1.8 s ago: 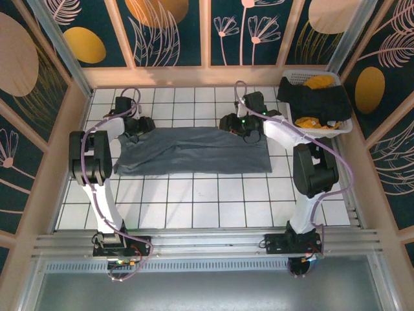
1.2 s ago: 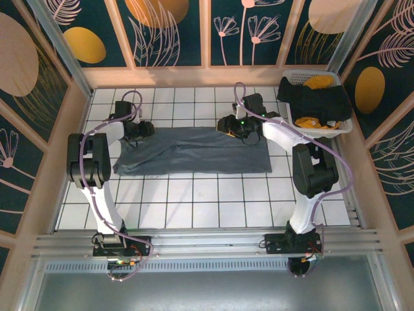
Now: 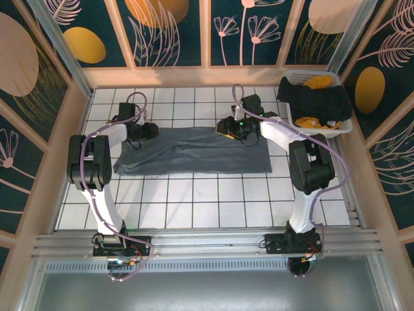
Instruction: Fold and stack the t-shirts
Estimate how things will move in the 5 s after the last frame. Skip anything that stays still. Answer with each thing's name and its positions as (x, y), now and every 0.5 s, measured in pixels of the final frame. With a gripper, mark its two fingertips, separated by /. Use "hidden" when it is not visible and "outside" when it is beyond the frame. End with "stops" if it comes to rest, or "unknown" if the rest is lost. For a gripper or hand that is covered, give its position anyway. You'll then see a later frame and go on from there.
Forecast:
robot's left gripper: (150, 135)/(157, 133) (149, 137)/(157, 135) (155, 138)/(155, 138) (155, 135)/(155, 135) (163, 153)/(163, 153) (166, 168)/(169, 165) (139, 149)/(145, 143) (125, 163)/(132, 157) (129, 159)/(133, 157) stops
robot's right gripper: (217, 131)/(225, 134) (217, 130)/(225, 134) (217, 130)/(225, 134) (217, 131)/(224, 134) (218, 131)/(225, 134) (222, 133)/(229, 136) (241, 138)/(244, 141) (227, 140)/(234, 143) stops

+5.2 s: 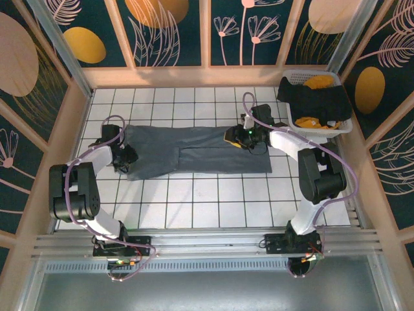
gray t-shirt: (193, 151) (193, 151) (193, 151) (193, 150) (197, 149) (202, 147) (208, 145) (212, 148) stops
robot's left gripper: (131, 161)/(134, 159) (131, 161)/(131, 161) (122, 142)/(122, 142) (118, 147)/(123, 145) (135, 145)/(138, 142) (150, 126)/(153, 123) (203, 100)/(205, 97) (203, 88)/(205, 85) (182, 144)/(185, 142) (187, 197)/(195, 194) (191, 208)/(199, 205)
robot's right gripper: (225, 139)/(231, 143) (225, 139)/(231, 143) (226, 139)/(231, 142) (231, 137)/(235, 139) (254, 133)/(255, 134) (251, 148)/(252, 148) (225, 178)/(227, 179) (229, 168)/(234, 173) (242, 182)/(250, 184) (248, 190)/(253, 190) (241, 199)/(241, 199)

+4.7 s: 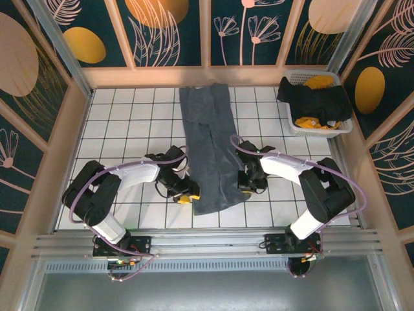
gray t-shirt: (213, 150) (212, 151) (211, 152) (211, 150) (210, 140) (209, 130) stops
robot's left gripper: (190, 202)/(198, 198) (189, 210)/(197, 207) (192, 208)/(192, 208) (187, 201)/(187, 201) (188, 157)/(188, 157) (184, 144)/(184, 144) (183, 132)/(185, 130) (172, 138)/(177, 133) (184, 165)/(189, 157) (185, 163)/(190, 156) (182, 168)/(186, 160)
robot's right gripper: (246, 191)/(246, 191) (242, 201)/(242, 201) (239, 202)/(239, 202) (237, 205)/(237, 205) (239, 160)/(239, 160) (237, 134)/(237, 134) (234, 127)/(235, 128) (244, 123)/(251, 129) (231, 154)/(239, 159) (233, 157)/(234, 158) (233, 158)/(233, 158)

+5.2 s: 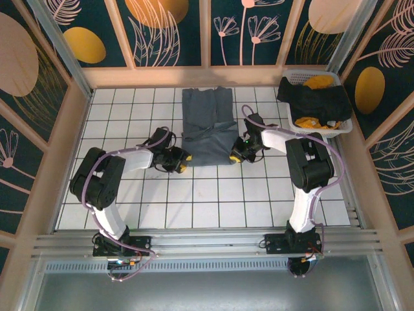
gray t-shirt: (209, 128) (207, 133) (205, 139) (204, 143) (205, 138) (207, 126) (207, 120) (206, 119) (206, 119) (206, 119) (183, 117)
robot's left gripper: (186, 167)/(190, 160) (192, 134)/(192, 134) (186, 147)/(186, 147) (180, 186)/(180, 185) (183, 149)/(183, 148) (182, 113)/(183, 113) (174, 103)/(177, 95) (197, 132)/(199, 121) (217, 130)/(216, 116) (220, 134)/(219, 119) (223, 133)/(222, 122)
robot's right gripper: (232, 159)/(232, 159) (233, 145)/(234, 145) (232, 150)/(232, 150) (230, 180)/(230, 180) (232, 150)/(232, 150) (231, 107)/(231, 107) (232, 93)/(236, 100) (240, 111)/(245, 117) (249, 118)/(254, 124) (253, 121)/(258, 127) (253, 123)/(258, 129)

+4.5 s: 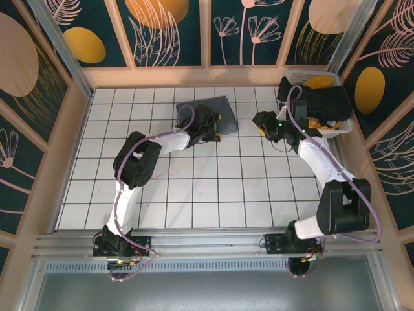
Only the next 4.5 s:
gray t-shirt: (206, 119) (183, 117) (161, 115) (136, 112) (124, 111) (121, 111) stops
robot's left gripper: (220, 134)/(219, 119) (223, 133)/(222, 122) (206, 126)/(206, 126) (149, 126)/(149, 126) (130, 125)/(130, 125) (126, 126)/(129, 123) (117, 118)/(129, 99) (93, 155)/(115, 142) (105, 148)/(127, 140) (104, 147)/(127, 140)
robot's right gripper: (253, 121)/(258, 127) (253, 123)/(258, 129) (253, 124)/(258, 131) (251, 125)/(256, 131) (244, 126)/(249, 132) (243, 120)/(248, 126) (249, 104)/(262, 115) (279, 139)/(302, 145) stops

